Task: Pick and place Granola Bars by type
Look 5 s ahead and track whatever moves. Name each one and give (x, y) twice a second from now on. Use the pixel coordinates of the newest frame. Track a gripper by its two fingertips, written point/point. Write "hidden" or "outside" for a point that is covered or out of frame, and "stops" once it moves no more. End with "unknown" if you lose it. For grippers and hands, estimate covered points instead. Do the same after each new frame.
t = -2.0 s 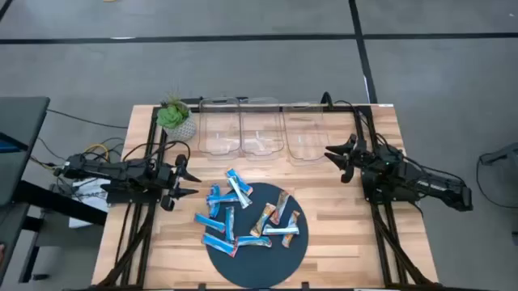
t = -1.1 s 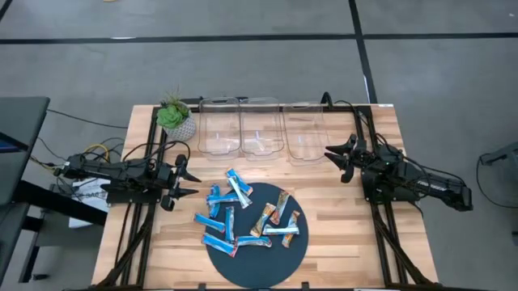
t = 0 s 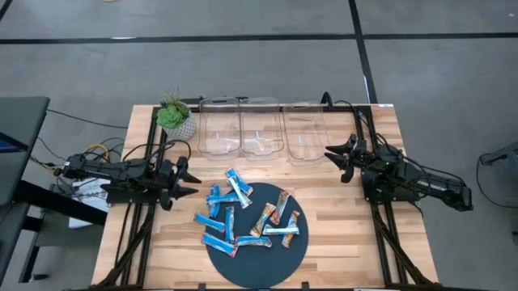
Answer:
blue granola bar: (223, 198) (223, 198) (223, 198) (223, 198) (223, 198) (223, 198) (223, 198) (223, 198) (227, 197) (239, 189) (255, 169)
robot's left gripper: (202, 183)/(199, 191) (202, 183)/(199, 186) (205, 176)/(205, 180) (220, 180)/(222, 187) (225, 189)/(226, 197) (225, 196)/(224, 204) (224, 196)/(223, 204) (223, 199)/(223, 202) (224, 201)/(224, 203) (237, 194)/(237, 196) (253, 170)/(254, 172)

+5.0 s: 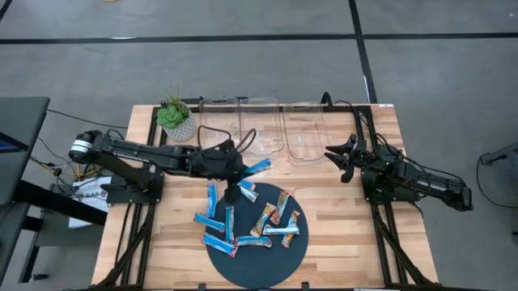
blue granola bar: (255, 169) (253, 153) (233, 122) (226, 126) (219, 129) (220, 140) (221, 146) (221, 148) (221, 148) hidden (221, 148)
robot's left gripper: (253, 170)/(254, 172) (251, 154)/(252, 156) (231, 124)/(232, 126) (219, 119)/(221, 120) (216, 132)/(217, 134) (220, 144)/(221, 146) (221, 144)/(222, 148) (223, 138)/(225, 144) (233, 128)/(235, 134) (243, 147)/(243, 155) (234, 163)/(236, 169)

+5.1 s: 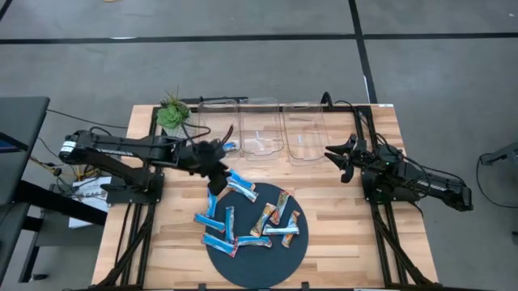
blue granola bar: (211, 200) (211, 200) (211, 200) (211, 200) (211, 200) (212, 200) (212, 200) (211, 201) (211, 201) (215, 202) (223, 203)
blue granola bar: (230, 224) (230, 224) (230, 224) (230, 224) (230, 224) (230, 224) (230, 224) (230, 224) (230, 224) (234, 224) (243, 226)
blue and silver granola bar: (242, 191) (242, 191) (242, 191) (242, 191) (242, 191) (242, 191) (242, 191) (242, 191) (242, 191) (246, 191) (253, 192)
blue granola bar: (210, 222) (210, 222) (210, 222) (210, 222) (210, 222) (210, 222) (210, 222) (210, 222) (210, 222) (214, 223) (223, 226)
blue granola bar: (219, 245) (219, 245) (219, 245) (219, 245) (219, 245) (219, 245) (219, 245) (219, 245) (219, 245) (224, 246) (234, 247)
blue granola bar: (253, 241) (253, 241) (253, 241) (253, 241) (253, 241) (253, 241) (253, 241) (253, 241) (253, 241) (258, 241) (269, 241)
orange granola bar: (263, 220) (263, 220) (263, 220) (263, 220) (263, 220) (263, 220) (263, 220) (263, 220) (263, 220) (267, 220) (276, 219)
brown granola bar: (280, 207) (280, 207) (280, 207) (280, 207) (280, 207) (280, 207) (280, 207) (280, 207) (280, 207) (284, 206) (292, 205)
orange granola bar: (291, 229) (291, 229) (291, 229) (291, 229) (291, 229) (291, 229) (291, 229) (291, 229) (291, 229) (295, 228) (304, 226)
blue and silver granola bar: (281, 230) (281, 230) (281, 230) (281, 230) (281, 230) (281, 230) (281, 230) (281, 230) (281, 230) (285, 230) (295, 229)
round dark mat: (257, 235) (257, 235) (257, 235) (257, 235) (257, 235) (257, 235) (257, 235) (257, 235) (257, 235) (261, 235) (271, 235)
robot's left gripper: (229, 169)/(231, 174) (205, 190)/(209, 195) (197, 184)/(203, 187) (198, 188)/(205, 190) (207, 196)/(214, 197) (206, 196)/(217, 199) (205, 199)/(216, 202) (207, 201)/(217, 204) (211, 202)/(215, 203) (217, 202)/(221, 204) (229, 204)/(232, 206)

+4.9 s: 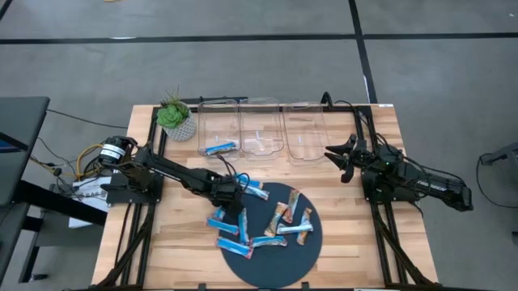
blue granola bar: (223, 204) (223, 202) (224, 200) (237, 182) (242, 162) (233, 137) (225, 118) (219, 120) (217, 127) (218, 130) (219, 134)
robot's left gripper: (228, 204)/(231, 207) (227, 204)/(229, 205) (231, 199)/(232, 200) (245, 179)/(246, 180) (247, 169)/(248, 170) (245, 145)/(245, 146) (225, 116)/(225, 116) (222, 122)/(222, 124) (217, 132)/(217, 133) (219, 136)/(219, 137) (221, 136)/(221, 137)

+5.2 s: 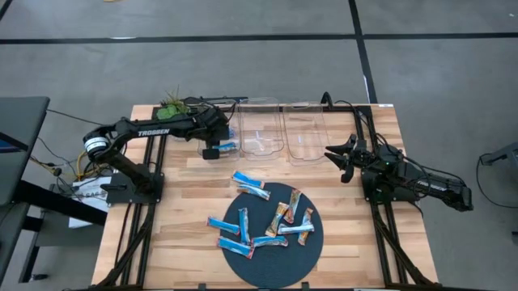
robot's left gripper: (221, 136)/(221, 139) (220, 133)/(220, 138) (228, 124)/(229, 128) (241, 144)/(241, 149) (238, 171)/(236, 176) (230, 193)/(227, 196) (236, 206)/(228, 211) (246, 218)/(237, 222) (250, 223)/(241, 226) stops

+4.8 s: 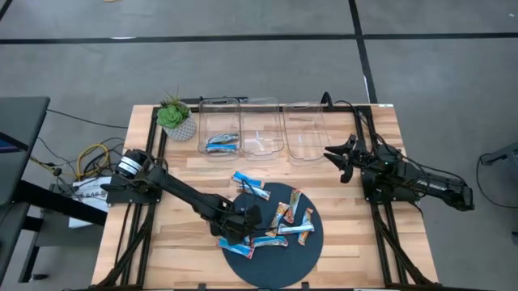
blue granola bar: (244, 226) (244, 226) (249, 222) (255, 218) (258, 183) (251, 144) (241, 125) (234, 119) (226, 112) stops
robot's left gripper: (251, 225)/(242, 227) (248, 226)/(242, 228) (246, 226)/(244, 227) (258, 219)/(256, 220) (264, 181)/(264, 183) (253, 138)/(253, 140) (241, 116)/(241, 118) (239, 113)/(239, 115) (225, 108)/(226, 110) (216, 107)/(217, 109) (221, 113)/(221, 115)

